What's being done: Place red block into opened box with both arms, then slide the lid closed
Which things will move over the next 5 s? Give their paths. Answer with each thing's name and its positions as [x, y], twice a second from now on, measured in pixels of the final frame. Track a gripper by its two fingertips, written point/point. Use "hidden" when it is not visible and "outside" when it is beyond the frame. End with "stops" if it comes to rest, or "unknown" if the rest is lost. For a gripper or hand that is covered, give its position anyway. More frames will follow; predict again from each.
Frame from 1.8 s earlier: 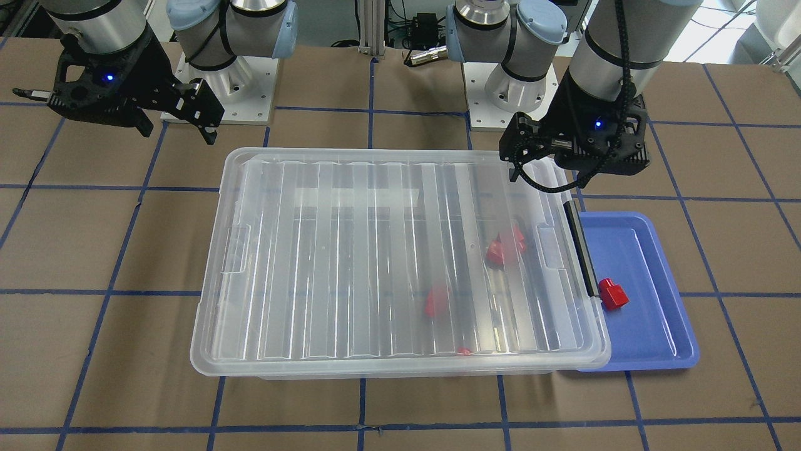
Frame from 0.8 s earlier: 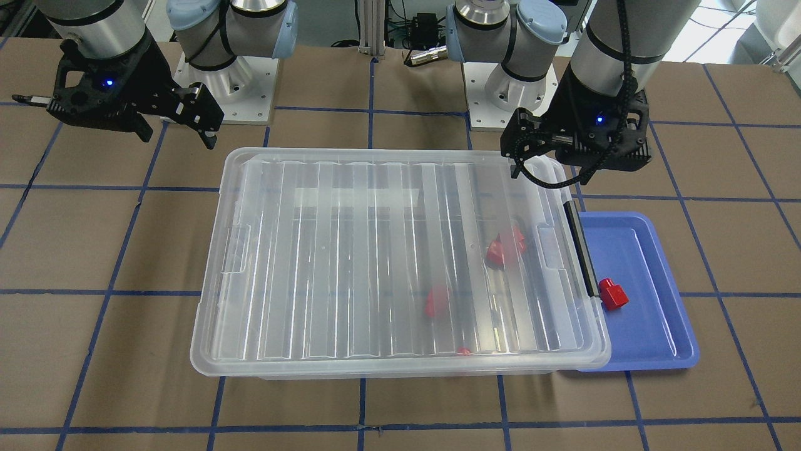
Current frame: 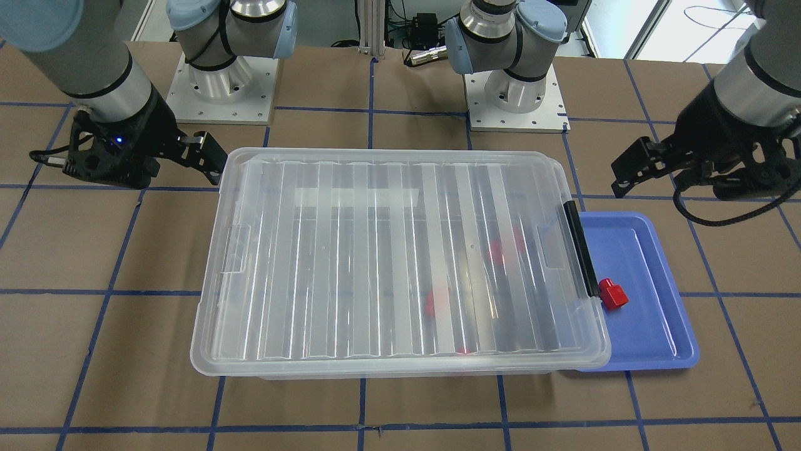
clear plastic lid: [398, 258] [398, 258] [398, 258] [398, 258] [396, 258] [387, 258] [363, 258] [329, 257] [296, 255] [267, 254] [259, 254]
red block: [612, 294] [612, 294] [612, 294] [612, 294] [612, 294] [614, 295] [614, 295] [585, 292] [556, 288] [529, 286] [513, 286]
robot's left gripper: [674, 188]/[617, 194] [700, 249]/[652, 262] [686, 279]/[645, 293] [663, 288]/[627, 302] [637, 294]/[601, 302] [623, 291]/[594, 295] [624, 290]/[609, 292] [655, 281]/[636, 282] [572, 272]/[552, 271] [533, 283]/[513, 283] [520, 284]/[502, 285]
robot's right gripper: [215, 181]/[160, 173] [217, 229]/[163, 222] [223, 240]/[170, 233] [224, 241]/[172, 234] [225, 244]/[173, 237] [216, 247]/[162, 240] [193, 248]/[138, 243] [141, 244]/[83, 243] [109, 241]/[49, 243] [92, 238]/[32, 242] [82, 235]/[21, 240]

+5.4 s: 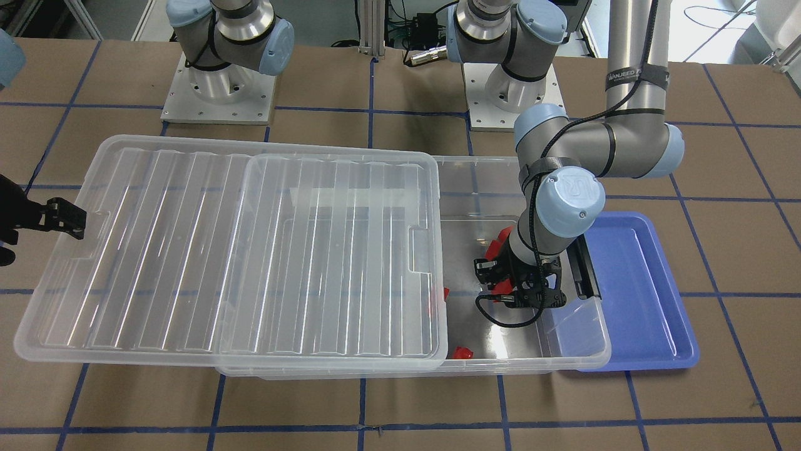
clear plastic lid: [253, 253] [253, 253] [253, 253] [253, 253] [253, 253] [253, 253] [254, 253] [258, 253] [294, 255] [329, 257] [354, 258]
robot's left gripper: [507, 284]/[490, 285] [515, 284]/[482, 285] [543, 244]/[490, 246] [574, 188]/[512, 188] [579, 175]/[521, 176] [582, 179]/[524, 181] [589, 178]/[530, 180] [589, 179]/[530, 181] [587, 182]/[528, 183] [591, 175]/[531, 176] [591, 172]/[532, 174]
robot's right gripper: [79, 234]/[17, 238] [65, 233]/outside [41, 216]/outside [38, 222]/outside [30, 230]/outside [26, 242]/outside [53, 236]/outside [66, 236]/[7, 236] [92, 241]/[32, 240] [139, 248]/[80, 244] [171, 250]/[114, 243]

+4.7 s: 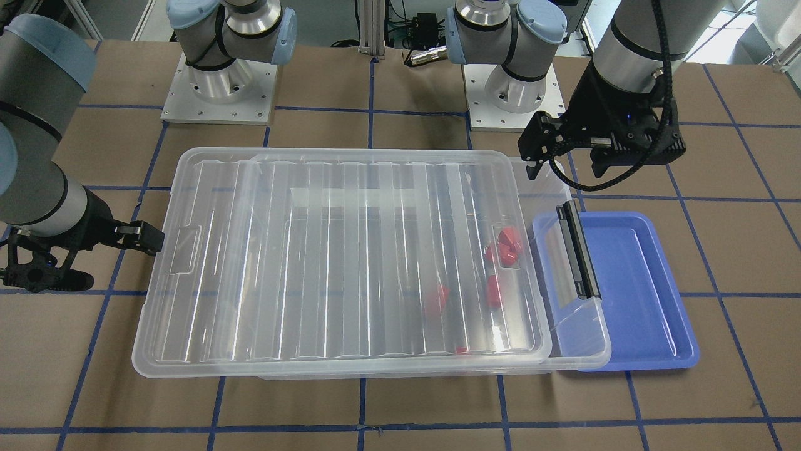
clear plastic lid: [343, 258] [361, 258] [378, 258] [387, 258] stops
robot's right gripper: [153, 249]/[94, 243] [182, 251]/[126, 242] [192, 251]/[135, 242] [198, 251]/[142, 242] [185, 240]/[124, 230] [207, 201]/[142, 194] [210, 161]/[147, 155] [201, 150]/[137, 144] [201, 145]/[137, 139] [200, 140]/[135, 134] [199, 134]/[134, 128]

